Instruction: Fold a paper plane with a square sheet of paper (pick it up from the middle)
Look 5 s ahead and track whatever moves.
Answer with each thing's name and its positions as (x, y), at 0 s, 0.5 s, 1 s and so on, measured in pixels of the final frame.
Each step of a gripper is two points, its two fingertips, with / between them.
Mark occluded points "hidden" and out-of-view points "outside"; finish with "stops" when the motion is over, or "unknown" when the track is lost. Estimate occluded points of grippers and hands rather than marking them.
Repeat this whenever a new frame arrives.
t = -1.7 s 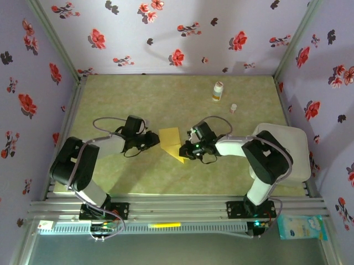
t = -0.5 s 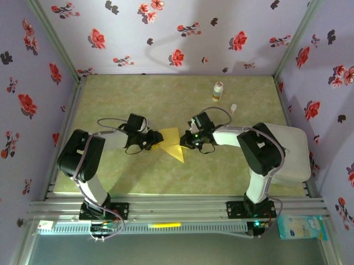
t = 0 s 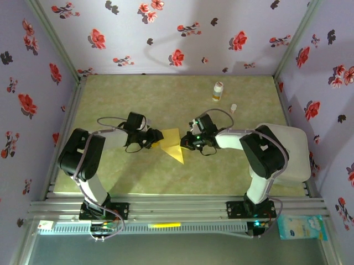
robot's left gripper: (159, 142)/(163, 139) (160, 142)/(164, 138) (161, 142)/(165, 138) (162, 140)/(164, 139) (164, 137)/(164, 137) (165, 136)/(165, 136) (165, 137)/(165, 136) (165, 136)/(165, 136) (163, 135)/(167, 131) (164, 133)/(166, 131) (165, 132)/(165, 132)
robot's right gripper: (181, 145)/(181, 145) (181, 143)/(181, 143) (181, 143)/(181, 143) (182, 143)/(182, 143) (182, 145)/(185, 146) (184, 145)/(190, 145) (176, 154)/(182, 150) (179, 151)/(181, 149) stops

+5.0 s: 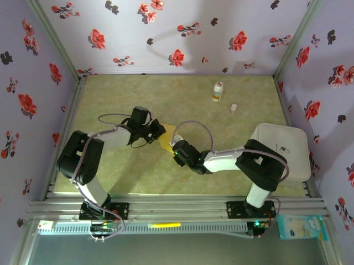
robot's right gripper: (179, 151)/(182, 149) (177, 150)/(181, 148) (178, 150)/(181, 148) (178, 150)/(181, 149) (179, 150)/(179, 150) (178, 151)/(179, 150) (176, 150)/(176, 149) stops

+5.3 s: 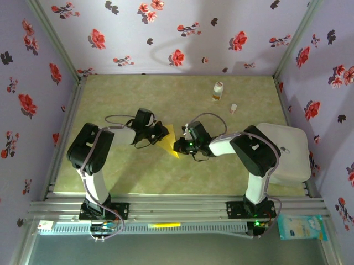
robot's right gripper: (174, 148)/(174, 149) (174, 148)/(174, 149) (174, 148)/(174, 148) (174, 149)/(174, 149) (174, 149)/(174, 149) (173, 148)/(174, 149) (175, 150)/(176, 151) (175, 152)/(176, 152) (176, 154)/(177, 154) (177, 156)/(178, 157) (178, 158)/(178, 158)

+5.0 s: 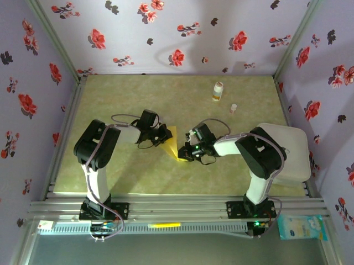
robot's right gripper: (178, 158)/(178, 158) (178, 160)/(179, 160) (179, 162)/(182, 163) (181, 151)/(182, 151) (173, 148)/(173, 148) (173, 153)/(173, 153) (174, 158)/(174, 158) (178, 164)/(178, 164) (174, 148)/(174, 148) (173, 149)/(173, 149) (174, 153)/(174, 153)

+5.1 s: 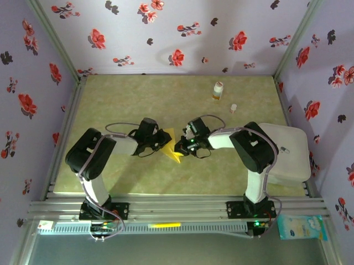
robot's left gripper: (170, 140)/(171, 139) (173, 145)/(173, 145) (171, 145)/(171, 145) (167, 140)/(167, 140) (162, 134)/(162, 134) (154, 128)/(154, 128) (161, 128)/(162, 127) (167, 139)/(168, 139) stops
robot's right gripper: (174, 153)/(174, 153) (174, 153)/(174, 153) (175, 153)/(175, 153) (175, 153)/(175, 153) (175, 153)/(175, 153) (175, 153)/(175, 153) (175, 153)/(175, 153) (175, 154)/(175, 154) (170, 147)/(170, 147) (170, 150)/(170, 150) (177, 160)/(177, 160)

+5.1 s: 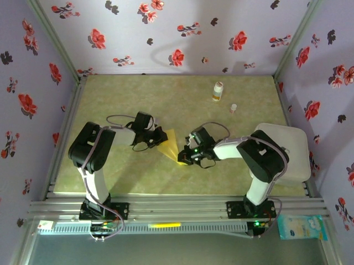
robot's right gripper: (178, 162)/(178, 162) (181, 165)/(181, 165) (171, 149)/(171, 149) (170, 148)/(170, 148) (178, 161)/(178, 161) (178, 160)/(179, 160) (171, 156)/(172, 156) (175, 162)/(175, 162) (181, 164)/(182, 164) (180, 159)/(183, 161) (180, 162)/(184, 165)

